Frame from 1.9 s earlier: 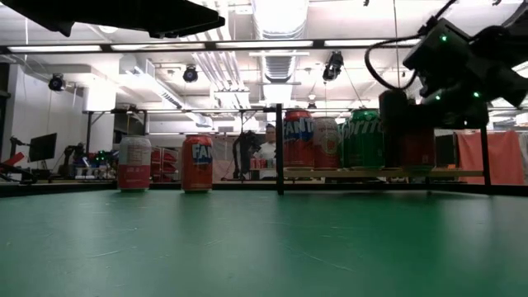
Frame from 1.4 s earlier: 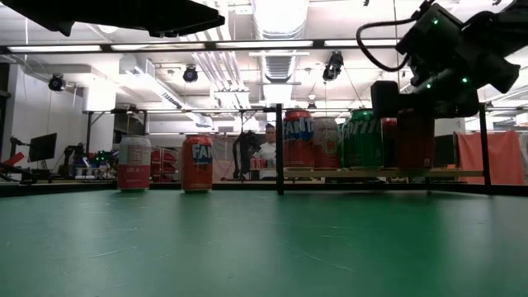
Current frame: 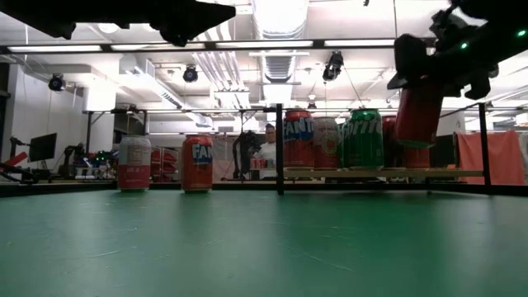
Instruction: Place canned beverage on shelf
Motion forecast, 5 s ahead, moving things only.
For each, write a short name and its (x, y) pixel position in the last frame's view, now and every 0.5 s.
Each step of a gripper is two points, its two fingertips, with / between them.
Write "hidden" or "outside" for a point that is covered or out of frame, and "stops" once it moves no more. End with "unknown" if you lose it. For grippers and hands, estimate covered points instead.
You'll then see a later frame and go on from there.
red Coca-Cola can: (420, 113) (425, 125) (423, 154) (407, 155) (406, 155) (406, 155) (406, 155) (410, 141) (414, 117) (407, 114) (404, 127)
robot's left gripper: (233, 9)/outside (243, 3)/outside outside outside outside outside outside stops
robot's right gripper: (389, 87)/(409, 93) (385, 93)/(399, 101) (379, 128)/(395, 134) (362, 131)/(385, 137) (369, 90)/(394, 106) (380, 90)/(418, 101) (386, 122)/(424, 120) (384, 133)/(411, 132) (395, 91)/(420, 92) (396, 95)/(418, 95) (392, 111)/(412, 111)

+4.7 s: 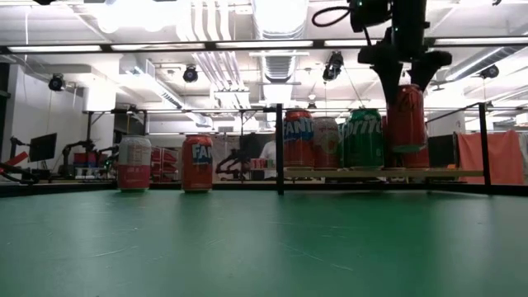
red Coca-Cola can: (406, 118) (403, 134) (405, 138) stops
robot's left gripper: outside outside outside outside outside outside outside outside outside (224, 48)/(229, 30) (182, 34)/(178, 2)
robot's right gripper: (393, 101)/(414, 102) (389, 116)/(409, 116) (392, 124)/(412, 121) (387, 120)/(409, 118) (375, 82)/(396, 83) (362, 70)/(377, 77) (356, 103)/(356, 103) (362, 107)/(362, 107) (351, 87)/(351, 87) (354, 50)/(354, 50) (354, 28)/(354, 28)

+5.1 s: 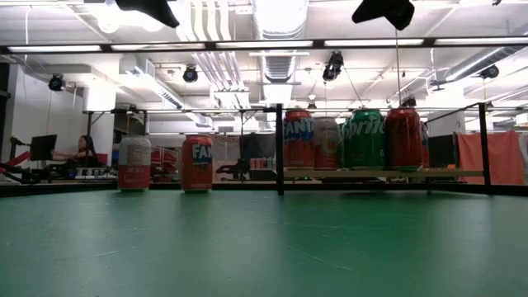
pink and white can: (134, 164) (134, 164) (134, 164) (134, 164) (134, 164) (133, 164) (143, 127) (160, 65) (167, 15) (200, 1) (218, 0)
robot's left gripper: (177, 25)/outside (152, 58)/(165, 50) (135, 101)/(151, 102) (133, 121)/(150, 125) (127, 133)/(146, 139) (126, 146)/(145, 154) (125, 140)/(140, 146) (156, 60)/(168, 55) outside outside outside
robot's right gripper: (354, 23)/(354, 23) (352, 12)/(352, 12) (352, 12)/(352, 12) (352, 11)/(352, 11) (351, 10)/(351, 11) (351, 11)/(351, 11) (350, 9)/(350, 9) outside outside outside outside/(297, 17)

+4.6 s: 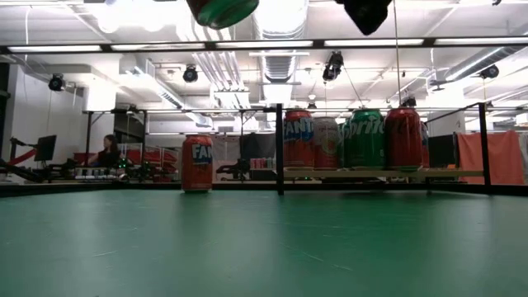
pink and white can: (208, 0) (220, 0) (227, 0) (225, 0) (237, 7) (280, 42) (322, 77) (340, 100) (341, 114) (337, 121) (326, 89)
robot's right gripper: outside outside/(285, 19) outside outside outside/(221, 2) (279, 43)/(284, 59) (321, 73)/(340, 81) (326, 92)/(350, 104) (327, 108)/(352, 117) (324, 122)/(350, 128) (310, 90)/(335, 97)

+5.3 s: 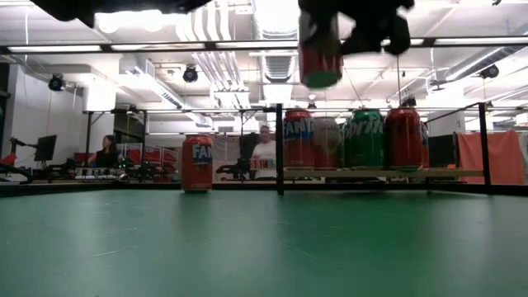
pink and white can: (320, 48) (309, 0) (308, 0) (306, 0) (305, 1) (302, 6) (299, 11) (295, 16) (294, 21) stops
robot's left gripper: outside outside (262, 23)/(269, 5) (267, 19)/outside (291, 35)/(307, 13) (292, 35)/(308, 13) (294, 32)/(306, 17) (291, 41)/(304, 33) (290, 44)/(303, 39) stops
robot's right gripper: (305, 45)/(330, 56) outside/(318, 5) outside/(315, 6) outside/(315, 9) outside/(314, 10) (282, 2)/(307, 19) (281, 3)/(307, 19) outside/(310, 6) outside outside/(307, 11) (282, 10)/(299, 23)

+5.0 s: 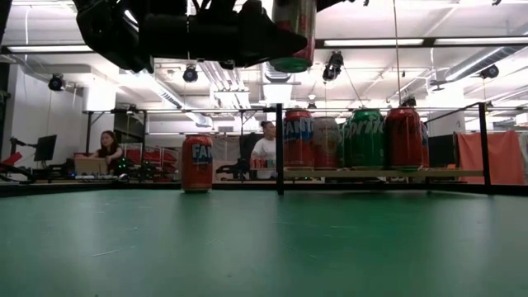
pink and white can: (294, 24) (295, 20) (318, 24) (335, 62) (339, 104) (336, 131) (335, 134) stops
robot's left gripper: (289, 44)/(302, 38) (287, 41)/(303, 34) (286, 43)/(304, 36) (253, 20)/(265, 14) outside outside stops
robot's right gripper: (282, 10)/(299, 23) (286, 5)/(301, 19) (306, 6)/(320, 18) (329, 41)/(343, 47) (320, 93)/(336, 97) (323, 115)/(343, 118) (322, 120)/(342, 121) stops

